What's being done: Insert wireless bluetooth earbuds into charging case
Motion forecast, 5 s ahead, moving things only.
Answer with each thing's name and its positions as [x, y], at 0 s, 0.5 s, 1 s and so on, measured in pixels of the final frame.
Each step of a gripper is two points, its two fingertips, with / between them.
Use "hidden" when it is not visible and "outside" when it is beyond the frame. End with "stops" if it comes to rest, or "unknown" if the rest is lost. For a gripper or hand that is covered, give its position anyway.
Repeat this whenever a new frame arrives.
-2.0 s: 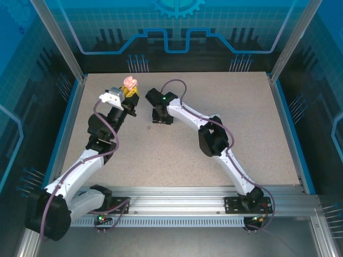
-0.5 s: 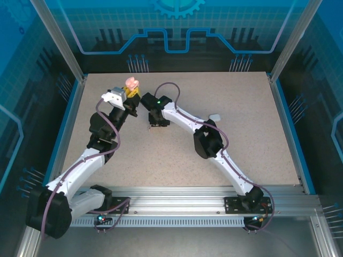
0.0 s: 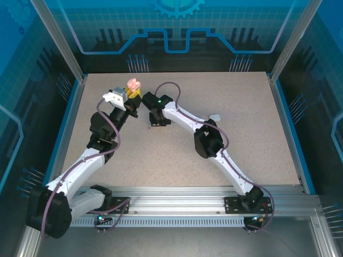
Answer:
pink charging case: [133, 85] [135, 86] [148, 90] [159, 94] [163, 95] [164, 96] [164, 97] [164, 97] stops
pink earbud: [160, 126] hidden hidden hidden [163, 93] [164, 94] [164, 94] [165, 95] stops
robot's left gripper: [134, 86]/[137, 88] [135, 87]/[138, 89] [146, 92]/[150, 94] [159, 95]/[162, 98] [163, 96]/[166, 99] [164, 97]/[167, 100] [164, 97]/[167, 100] stops
robot's right gripper: [160, 122]/[162, 122] [164, 114]/[164, 114] [188, 76]/[189, 76] [183, 71]/[184, 71] [168, 88]/[168, 88] [169, 87]/[169, 87] [171, 86]/[171, 86] [170, 88]/[170, 88] [172, 91]/[172, 91] [174, 90]/[174, 90] [172, 88]/[173, 88]

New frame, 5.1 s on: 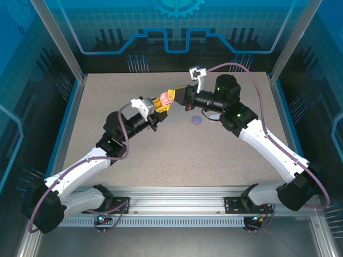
pink charging case: [166, 99] [166, 98] [166, 99] [166, 99] [165, 97] [165, 96] [152, 92] [135, 89] [125, 84] [121, 81] [121, 80]
pink earbud: [167, 94] [167, 95] [166, 96] [169, 96] [169, 96] [152, 160] [138, 170] stops
robot's left gripper: [166, 100]/[168, 103] [165, 99]/[168, 102] [165, 99]/[168, 102] [165, 100]/[168, 103] [165, 99]/[168, 102] [164, 98]/[167, 101] [151, 93]/[155, 95] [135, 91]/[139, 91] [124, 86]/[128, 86] [120, 83]/[124, 83] [121, 82]/[124, 82]
robot's right gripper: [172, 87]/[173, 87] [172, 89]/[172, 89] [172, 91]/[172, 91] [172, 92]/[175, 91] [172, 90]/[175, 89] [175, 88]/[180, 87] [178, 117]/[187, 119] [160, 131]/[169, 132] [146, 128]/[155, 127] stops

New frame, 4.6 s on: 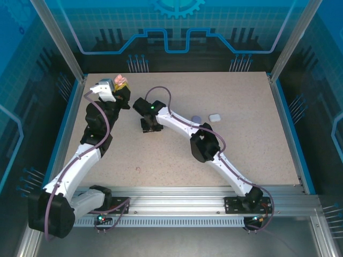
pink charging case: [120, 80] [121, 80] [122, 80] [123, 80] [125, 81] [126, 81] [127, 81] stops
robot's left gripper: [120, 83]/[124, 83] [121, 82]/[124, 82] [121, 82]/[125, 82] [124, 83]/[127, 83] [126, 83]/[129, 84] [127, 84]/[130, 84] [127, 84]/[131, 84] stops
robot's right gripper: [148, 127]/[155, 127] [148, 126]/[154, 126] [150, 125]/[153, 125] [155, 128]/[156, 128] [168, 135]/[169, 134] [169, 140]/[172, 138] [165, 140]/[173, 137] [166, 138]/[174, 135] [167, 140]/[174, 138] [168, 141]/[174, 139] [170, 140]/[172, 139]

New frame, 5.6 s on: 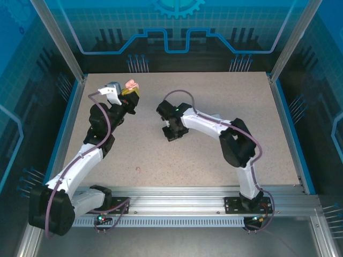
pink charging case: [132, 85] [151, 95] [160, 95] [170, 94] [172, 94] [172, 94] [170, 92] [167, 90] [160, 86] [137, 76] [128, 75]
pink earbud: hidden hidden hidden [171, 91] [170, 93] [169, 94] [167, 93] [166, 91] [159, 88] [135, 79] [127, 77]
robot's left gripper: [132, 87]/[135, 88] [151, 97]/[154, 99] [168, 99]/[171, 102] [172, 95]/[175, 98] [172, 95]/[175, 98] [172, 95]/[175, 98] [171, 95]/[174, 98] [171, 95]/[174, 98] [158, 86]/[161, 88] [135, 78]/[139, 79] [128, 78]/[132, 79]
robot's right gripper: [173, 135]/[175, 134] [184, 94]/[185, 94] [182, 77]/[183, 76] [176, 83]/[177, 83] [175, 86]/[176, 86] [175, 90]/[176, 89] [169, 93]/[174, 89] [167, 85]/[178, 79] [184, 96]/[196, 94] [155, 150]/[165, 145] [138, 162]/[144, 155]

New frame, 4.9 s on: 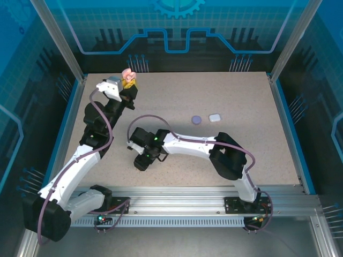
pink charging case: [129, 75] [126, 73] [126, 73] [125, 72] [126, 72] [126, 72] [133, 79] [144, 91] [147, 94] stops
pink earbud: [128, 78] [125, 76] [125, 75] [124, 75] [125, 75] [125, 75] [131, 82] [142, 93] [145, 95] stops
robot's left gripper: [128, 77]/[132, 79] [126, 76]/[130, 77] [126, 75]/[130, 76] [125, 75]/[129, 76] [125, 75]/[129, 76] [125, 75]/[129, 76] [130, 81]/[134, 81] [144, 95]/[147, 96] [147, 96]/[150, 97] stops
robot's right gripper: [139, 162]/[147, 155] [134, 169]/[140, 162] [135, 168]/[139, 162] [136, 168]/[140, 162] [137, 167]/[140, 163] [143, 163]/[144, 161] [166, 140]/[167, 139] [180, 125]/[181, 124] [181, 142]/[182, 141] [177, 147]/[185, 141] [180, 139]/[188, 139]

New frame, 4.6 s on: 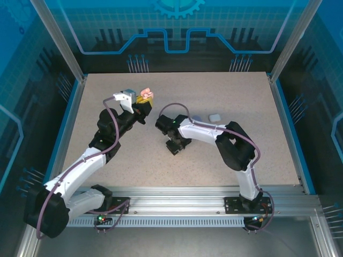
pink charging case: [147, 94] [147, 93] [148, 92] [148, 91] [148, 91] [150, 92] [160, 94] [170, 96] [173, 94] [175, 91] [177, 89]
pink earbud: [181, 149] [181, 149] [181, 149] [181, 149] [181, 149] [183, 149] hidden hidden hidden hidden [179, 86]
pink earbud: [145, 95] [146, 94] [146, 93] [146, 92] [146, 92] [148, 93] [158, 95] [167, 97] [171, 95] [173, 92] [175, 90]
robot's left gripper: [147, 96]/[150, 97] [147, 94]/[150, 95] [147, 93]/[151, 95] [148, 93]/[151, 95] [148, 93]/[151, 95] [148, 93]/[151, 94] [151, 94]/[154, 96] [168, 100]/[171, 103] [176, 92]/[178, 95] stops
robot's right gripper: [176, 147]/[184, 141] [180, 140]/[188, 141] [179, 144]/[186, 145] [179, 144]/[185, 145] [180, 145]/[182, 145] [186, 143]/[188, 143] [199, 116]/[201, 116] [196, 75]/[199, 74] [190, 75]/[192, 74] [185, 81]/[187, 80] [186, 80]/[188, 79]

